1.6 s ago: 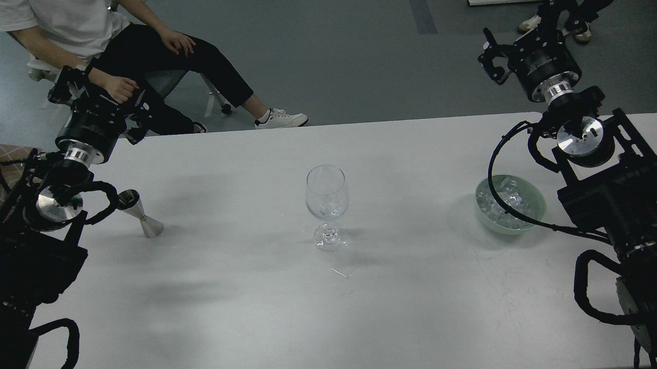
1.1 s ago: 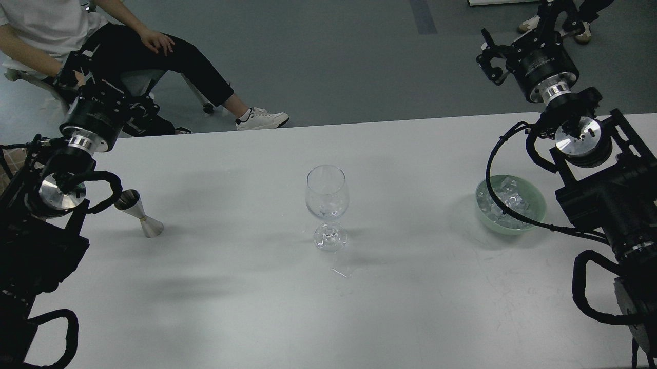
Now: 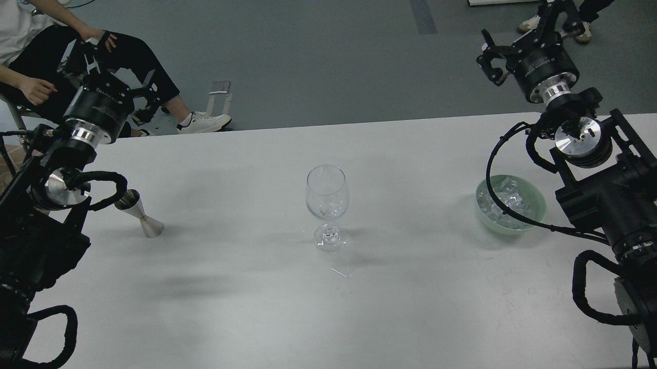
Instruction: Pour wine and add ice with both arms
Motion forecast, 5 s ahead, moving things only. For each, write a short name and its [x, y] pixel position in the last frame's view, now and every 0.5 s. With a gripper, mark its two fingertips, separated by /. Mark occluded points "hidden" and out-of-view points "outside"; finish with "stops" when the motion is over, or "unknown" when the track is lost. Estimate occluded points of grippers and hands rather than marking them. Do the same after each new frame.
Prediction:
robot's left gripper: [107, 36]/[152, 71] [109, 35]/[153, 70] [107, 31]/[152, 66] [95, 12]/[141, 53] [19, 17]/[76, 59] [11, 83]/[69, 121] [10, 159]/[70, 188] [89, 209]/[137, 235] [92, 217]/[142, 234] [94, 221]/[144, 237] [104, 218]/[152, 230]
robot's right gripper: outside/[486, 32] outside/[486, 35] outside/[487, 34] [537, 4]/[489, 40] [537, 5]/[489, 41] [537, 10]/[489, 45] [536, 24]/[490, 58] [536, 30]/[490, 63] [535, 35]/[489, 67] [534, 37]/[489, 69] [533, 41]/[488, 73]

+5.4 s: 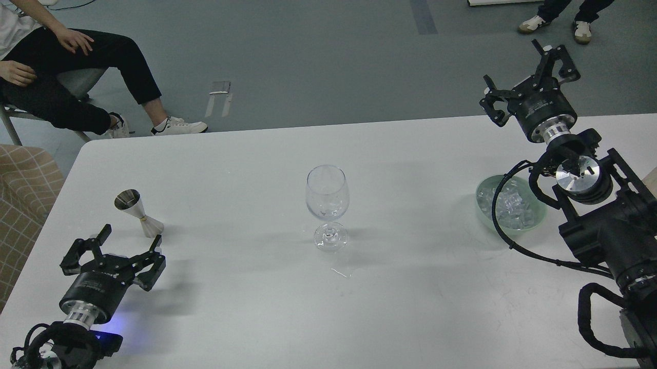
robot's left gripper: [110, 227]/[156, 237] [113, 226]/[157, 233] [108, 226]/[151, 231] [107, 218]/[150, 223] [109, 212]/[152, 216] [113, 212]/[155, 216] [117, 210]/[158, 214] [116, 205]/[156, 208] [108, 203]/[151, 206] [115, 199]/[150, 202] [122, 195]/[149, 198]
robot's right gripper: [532, 45]/[488, 77] [532, 49]/[488, 81] [533, 50]/[489, 82] [534, 57]/[490, 88] stops

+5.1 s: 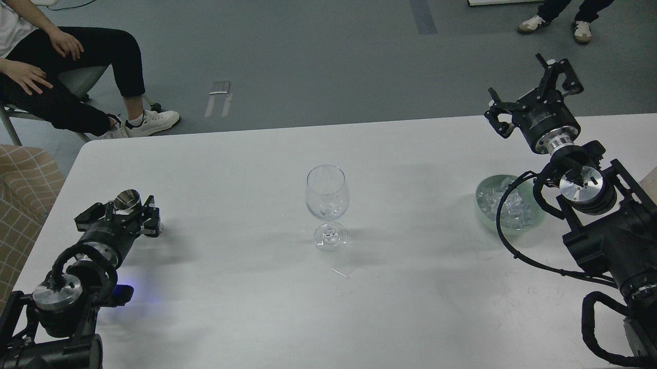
steel jigger: [140, 214] [140, 214] [140, 214] [140, 214] [140, 214] [141, 214] [141, 214] [142, 213] [142, 209] [143, 199] [146, 184]
robot's left gripper: [123, 196]/[150, 198] [126, 203]/[153, 205] [130, 203]/[152, 205] [132, 200]/[154, 202] [134, 203]/[155, 204] [137, 201]/[153, 202] [137, 201]/[153, 202] [138, 199]/[152, 200] [138, 196]/[150, 197] [139, 191]/[150, 192] [137, 174]/[147, 175]

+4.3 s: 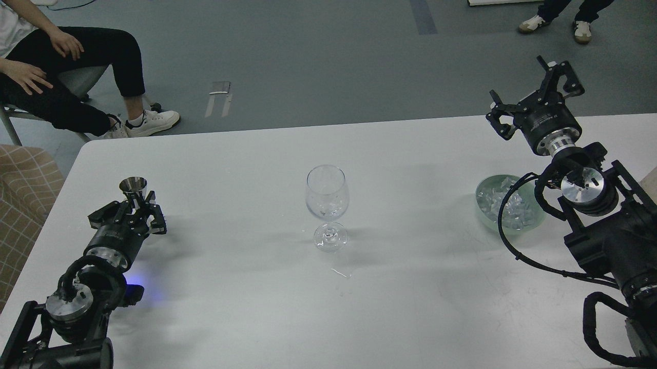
steel jigger: [142, 204] [145, 189] [148, 174] [177, 172] [196, 164] [218, 168] [236, 162] [255, 161] [270, 158] stops
robot's left gripper: [139, 192]/[150, 193] [139, 182]/[149, 183] [143, 158]/[154, 160] [182, 155]/[189, 157] [206, 146]/[208, 147] [231, 149]/[233, 150] [250, 149]/[251, 150] [268, 139]/[268, 139] [289, 146]/[289, 146] stops
robot's right gripper: [538, 62]/[494, 92] [538, 61]/[495, 92] [540, 61]/[497, 92] [540, 61]/[497, 92] [544, 63]/[500, 94] [544, 68]/[501, 98] [544, 68]/[501, 99] [550, 71]/[507, 101] stops

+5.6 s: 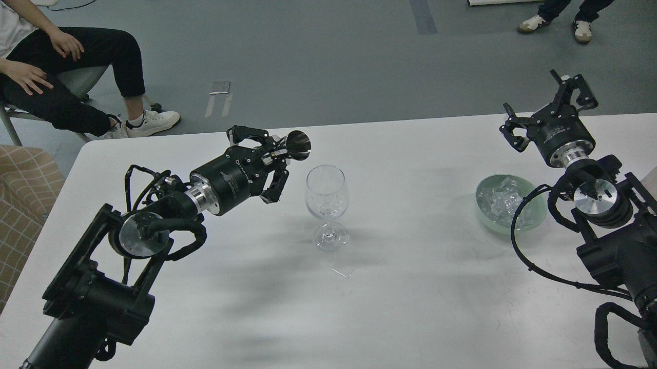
steel jigger: [276, 154] [279, 157] [287, 157] [286, 154] [287, 153] [290, 156] [287, 150] [291, 144] [295, 147] [296, 143] [294, 140]
robot's left gripper: [292, 141]/[292, 141] [294, 146]/[294, 146] [303, 146]/[303, 146] [299, 143]/[299, 143] [301, 142]/[301, 142] [301, 146]/[301, 146] [298, 139]/[298, 139] [303, 131]/[303, 131] [304, 135]/[304, 135] [306, 128]/[306, 128] [305, 126]/[305, 126]

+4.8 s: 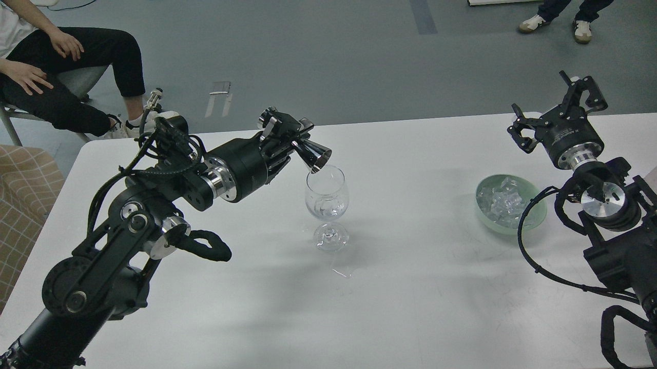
steel jigger: [298, 141] [289, 138] [291, 138] [293, 139] [264, 109] [210, 97] [188, 115] [176, 147] [165, 171] [155, 189] [153, 192]
robot's left gripper: [308, 126]/[308, 126] [300, 124]/[300, 124] [303, 125]/[303, 125] [306, 126]/[306, 126] [279, 91]/[279, 91] [225, 70]/[225, 70] [196, 94]/[196, 94] [185, 136]/[185, 136] [168, 156]/[168, 156] [162, 180]/[162, 180] [158, 181]/[160, 181]
robot's right gripper: [560, 76]/[516, 106] [562, 76]/[517, 106] [562, 76]/[518, 105] [565, 75]/[521, 105] [565, 76]/[520, 105] [562, 77]/[518, 107] [562, 82]/[519, 112] [567, 88]/[525, 118] [570, 94]/[528, 125] [570, 91]/[529, 122] [561, 90]/[522, 121]

